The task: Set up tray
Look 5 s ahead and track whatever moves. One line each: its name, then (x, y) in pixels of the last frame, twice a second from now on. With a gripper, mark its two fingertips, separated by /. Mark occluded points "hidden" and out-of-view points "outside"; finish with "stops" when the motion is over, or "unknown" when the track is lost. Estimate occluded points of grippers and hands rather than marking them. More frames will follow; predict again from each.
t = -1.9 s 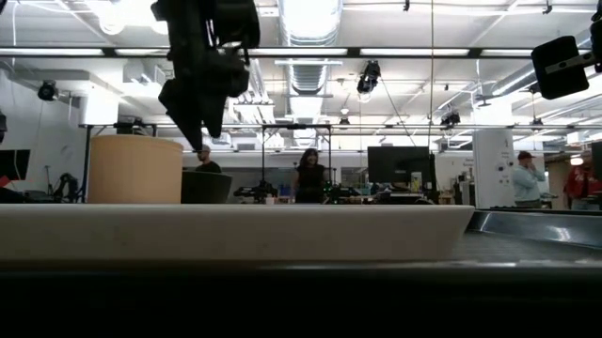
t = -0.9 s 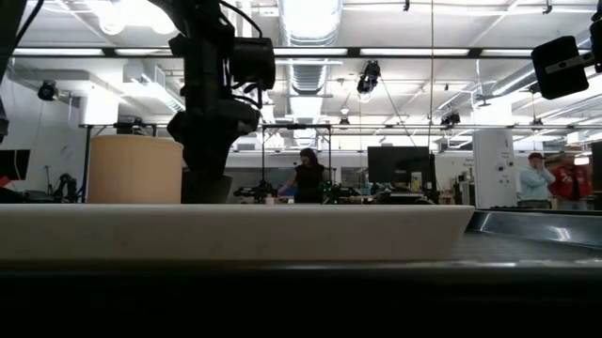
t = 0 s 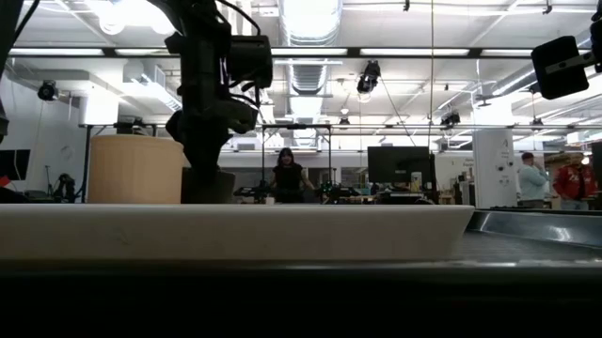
dark green bowl: (198, 190) (225, 139) (226, 100) (255, 86) (263, 83) (240, 98) (217, 113) (217, 120) (217, 128) (216, 136) (217, 135)
robot's left gripper: (213, 182)/(213, 182) (247, 112)/(247, 112) (234, 69)/(234, 69) (287, 34)/(287, 34) (261, 75)/(261, 75) (230, 70)/(230, 70) (258, 42)/(258, 42) (239, 78)/(239, 78) (248, 72)/(248, 68) (228, 103)/(228, 80) (274, 23)/outside

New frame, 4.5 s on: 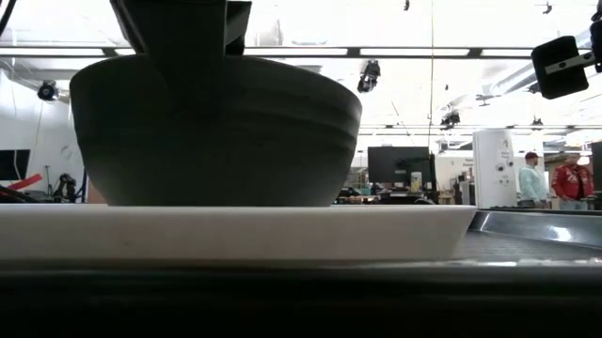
robot's left gripper: (228, 103)/(228, 80) (274, 23)/outside outside outside outside outside outside outside outside outside (133, 16)/outside

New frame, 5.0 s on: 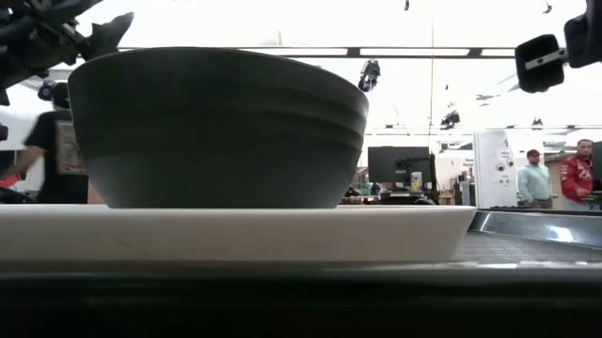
robot's left gripper: (133, 16)/outside (138, 31)/(120, 13) (138, 76)/(120, 59) stops
robot's right gripper: outside outside outside (486, 9)/(482, 19) (486, 10)/(482, 19) outside/(486, 8) (522, 54)/(526, 64) (516, 96)/(540, 113) (455, 92)/(475, 114) (461, 130)/(482, 148) (500, 177)/(527, 192)

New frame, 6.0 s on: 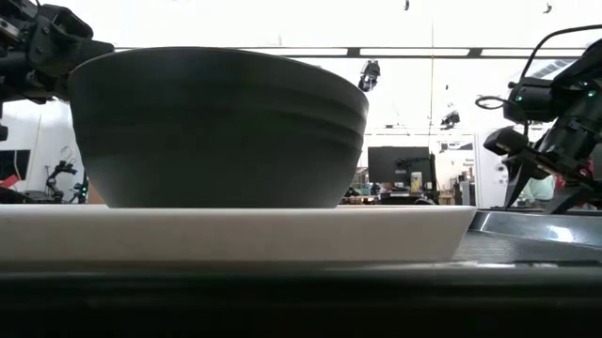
folded gray cloth napkin: hidden hidden hidden hidden (470, 209) (442, 198) (423, 185) (420, 179) (442, 185) (484, 197) (513, 212)
robot's right gripper: (507, 209)/(536, 224) (513, 214)/(533, 224) (520, 218)/(531, 223) (520, 217)/(520, 217) (480, 192)/(480, 192) (454, 171)/(454, 171) (431, 148)/(431, 148) (425, 131)/(425, 131) (452, 133)/(452, 133) (508, 142)/(508, 142) (571, 164)/(571, 164)

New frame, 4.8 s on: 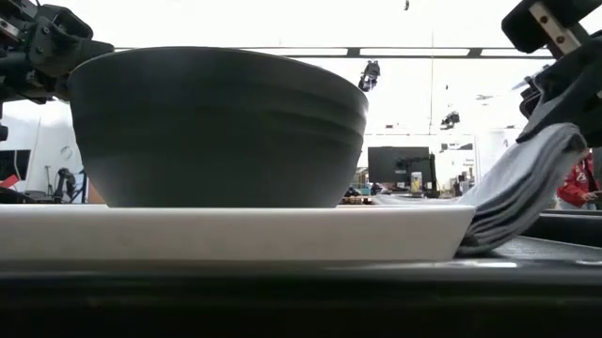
folded gray cloth napkin: (502, 199) (529, 231) (532, 234) stops
robot's right gripper: (523, 144)/(523, 144) outside outside outside outside outside outside outside outside outside outside

